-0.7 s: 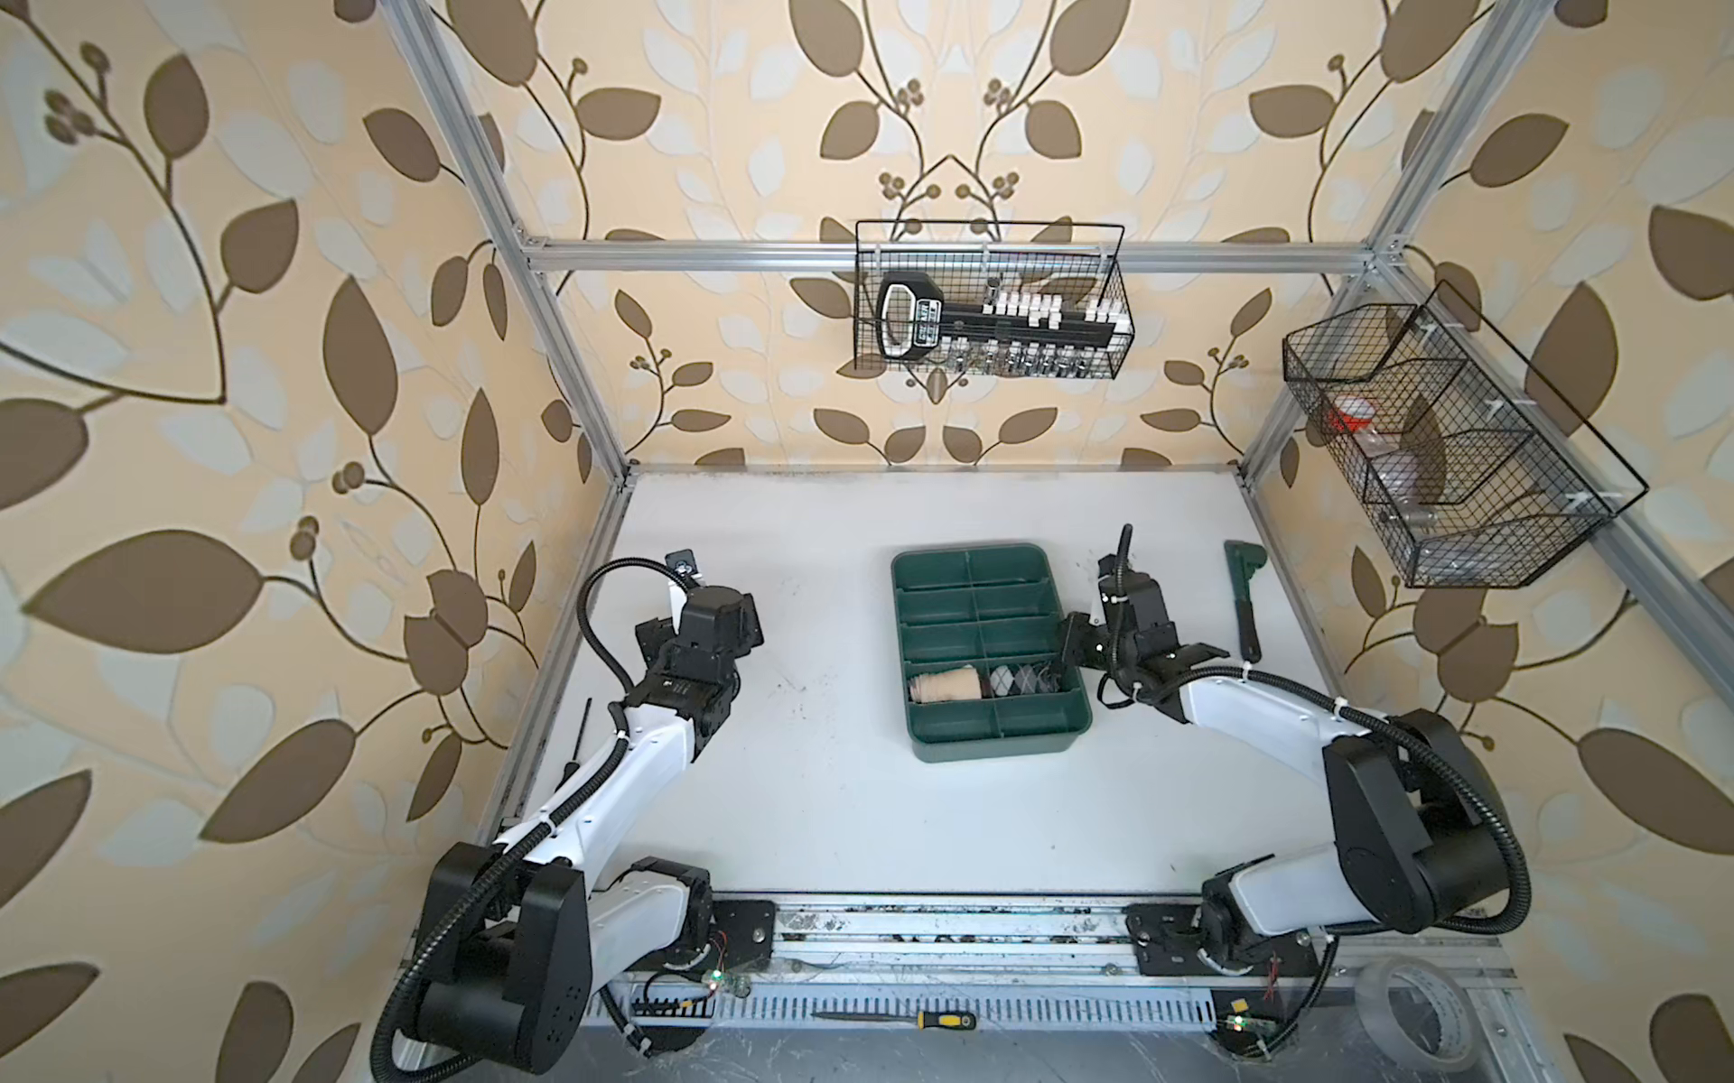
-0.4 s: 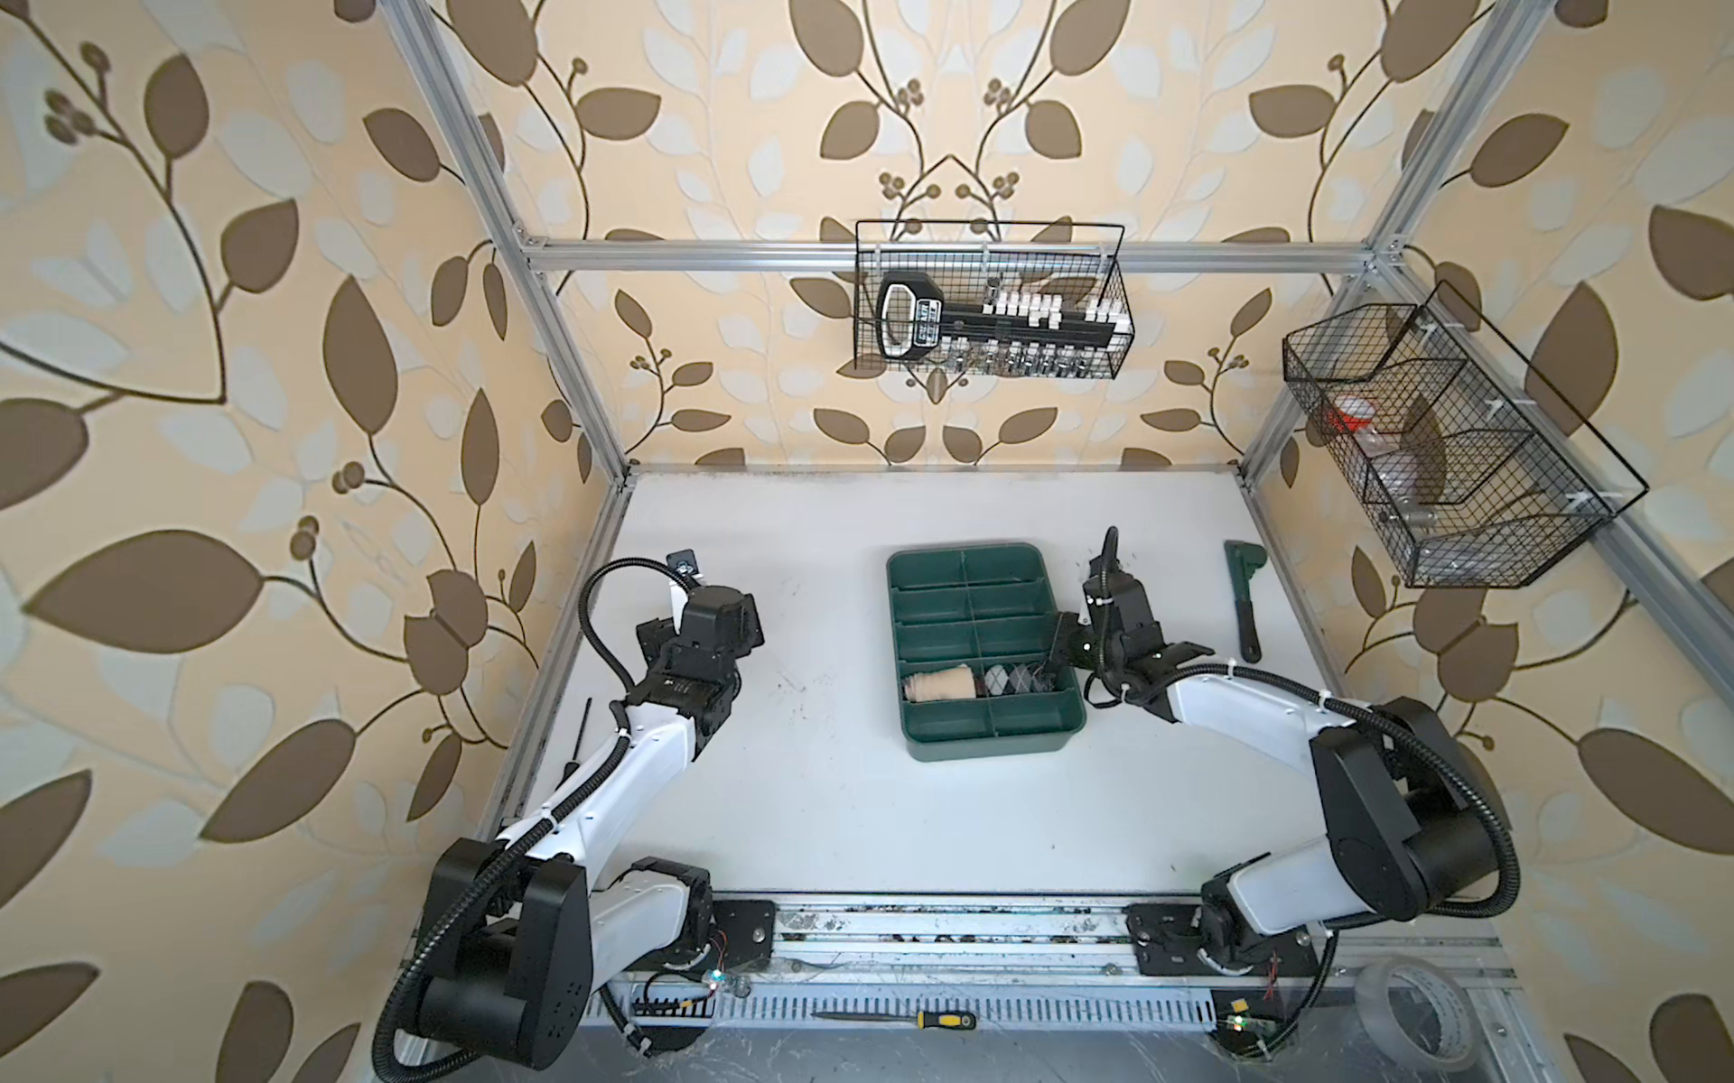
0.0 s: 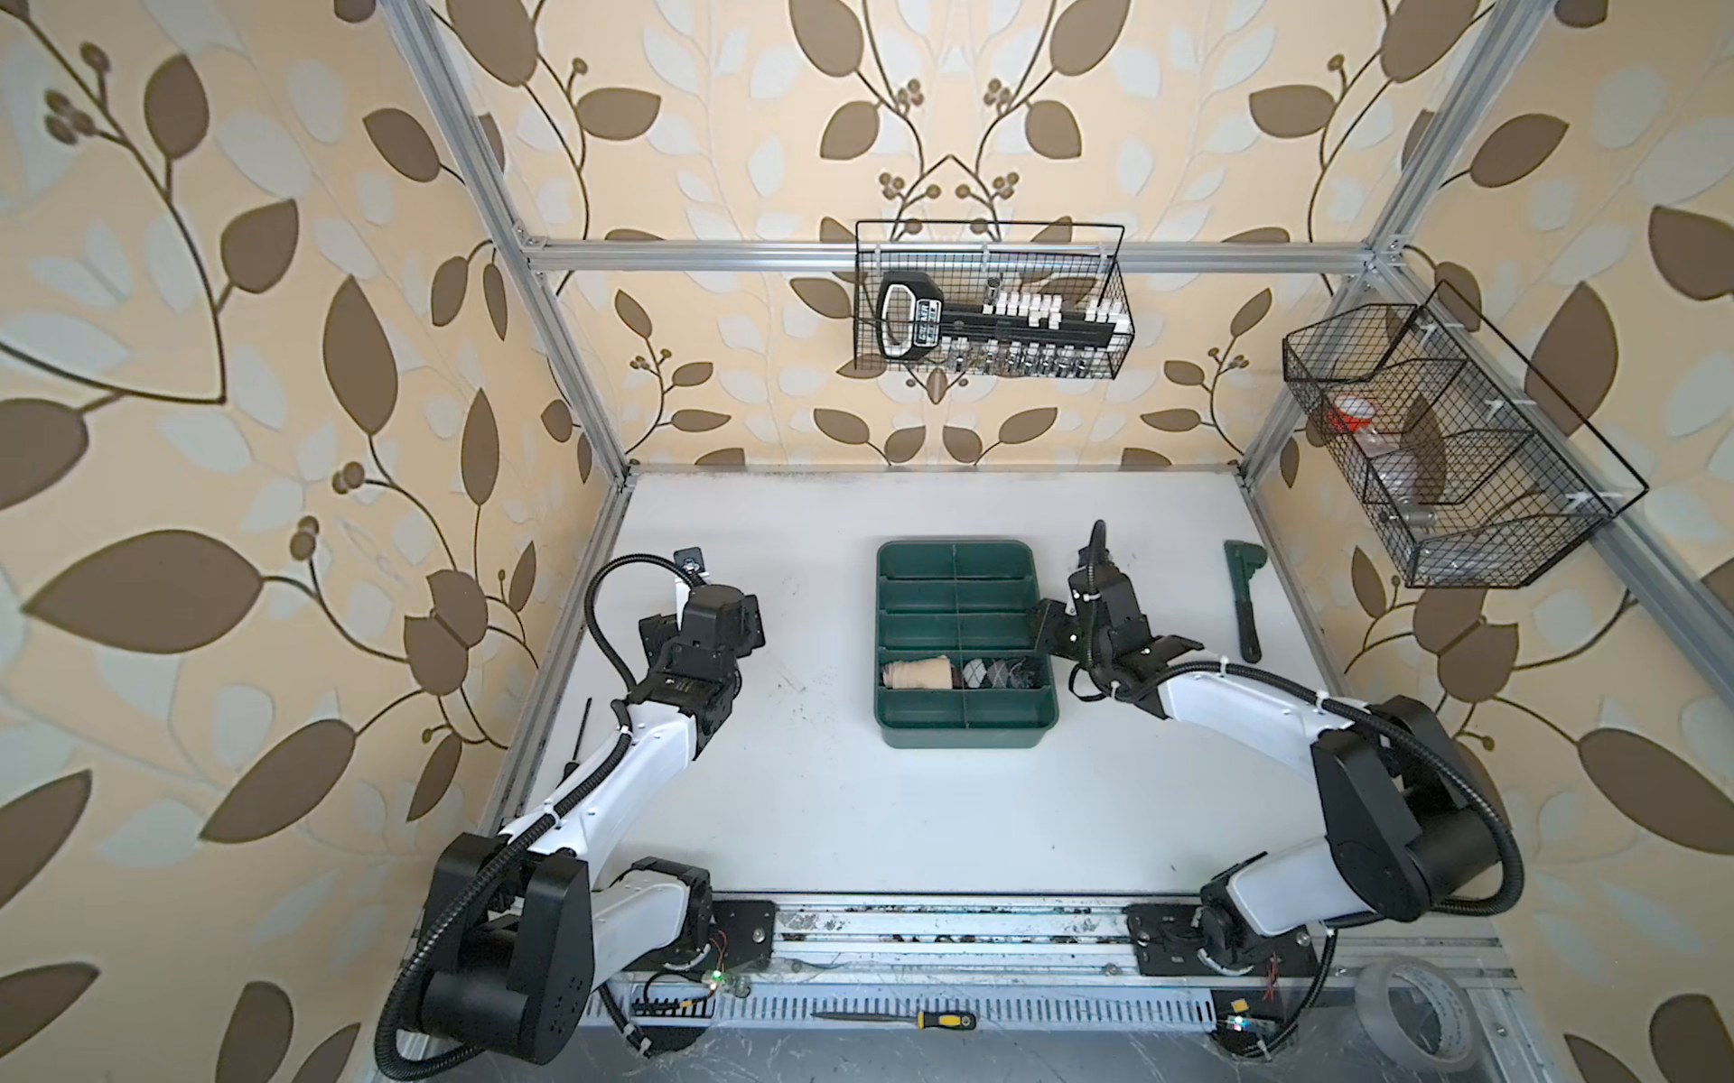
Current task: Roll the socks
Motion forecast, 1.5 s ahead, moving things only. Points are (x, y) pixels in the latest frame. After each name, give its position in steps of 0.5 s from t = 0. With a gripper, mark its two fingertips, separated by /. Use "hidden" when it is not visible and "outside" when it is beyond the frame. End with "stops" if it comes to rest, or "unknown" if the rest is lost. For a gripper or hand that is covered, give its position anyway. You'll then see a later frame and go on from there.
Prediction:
robot's left gripper: (662, 619)/(733, 603) (664, 644)/(733, 634) (667, 645)/(732, 632) (684, 643)/(749, 634)
robot's right gripper: (1030, 613)/(1052, 619) (1134, 583)/(1190, 587) (1169, 640)/(1225, 649) (1140, 638)/(1211, 644)

